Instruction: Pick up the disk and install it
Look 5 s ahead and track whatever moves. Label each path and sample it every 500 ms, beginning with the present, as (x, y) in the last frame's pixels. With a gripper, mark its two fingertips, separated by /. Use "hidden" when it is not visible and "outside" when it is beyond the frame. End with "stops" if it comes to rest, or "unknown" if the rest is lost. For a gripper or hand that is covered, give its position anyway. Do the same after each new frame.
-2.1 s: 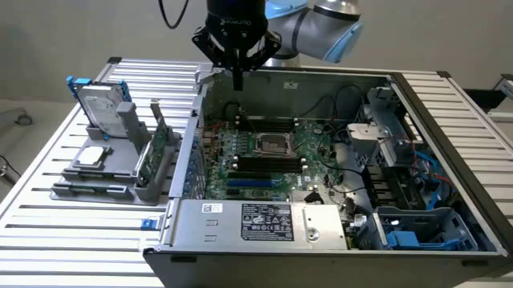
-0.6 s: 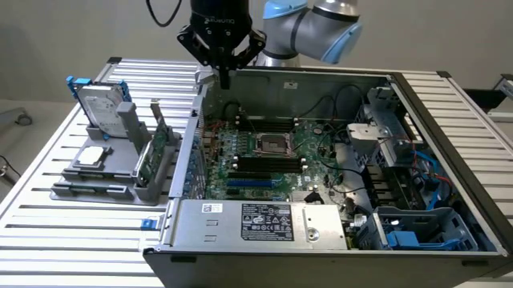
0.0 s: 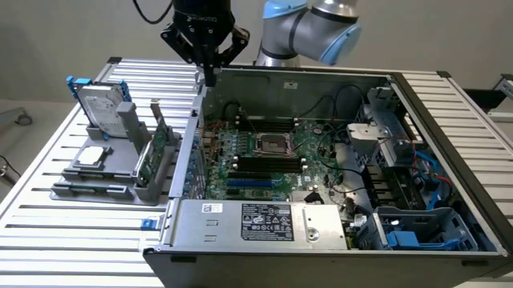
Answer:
black two-finger gripper: (208, 86)/(213, 86) (196, 84)/(201, 84) (183, 82)/(188, 82) (171, 80)/(176, 80) (159, 78)/(163, 78) (147, 77)/(151, 77) (136, 75)/(140, 75) (125, 74)/(130, 73) (114, 71)/(119, 71) (104, 69)/(108, 69) (94, 67)/(99, 67)

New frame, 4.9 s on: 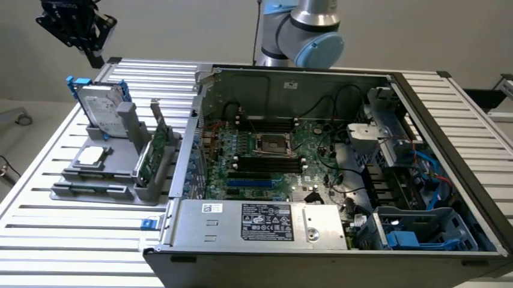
black two-finger gripper: (95, 67)/(100, 67) (88, 65)/(93, 65) (83, 64)/(88, 64) stops

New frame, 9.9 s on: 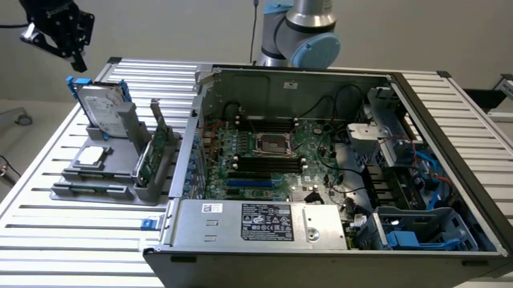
black two-finger gripper: (79, 72)/(84, 70) (79, 72)/(84, 70) (79, 72)/(83, 70) (79, 71)/(83, 69) (79, 71)/(83, 69) (76, 73)/(84, 65) (75, 75)/(85, 65) (75, 76)/(86, 66) (76, 79)/(87, 68) (77, 82)/(87, 71) (79, 85)/(88, 74)

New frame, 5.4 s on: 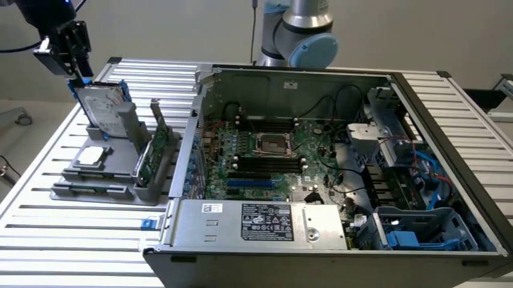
black two-finger gripper: (79, 87)/(89, 76) (80, 90)/(90, 79) (81, 93)/(91, 82) (82, 95)/(92, 84) (83, 97)/(92, 86) (83, 99)/(93, 87) (83, 100)/(93, 89) (84, 102)/(94, 91) stops

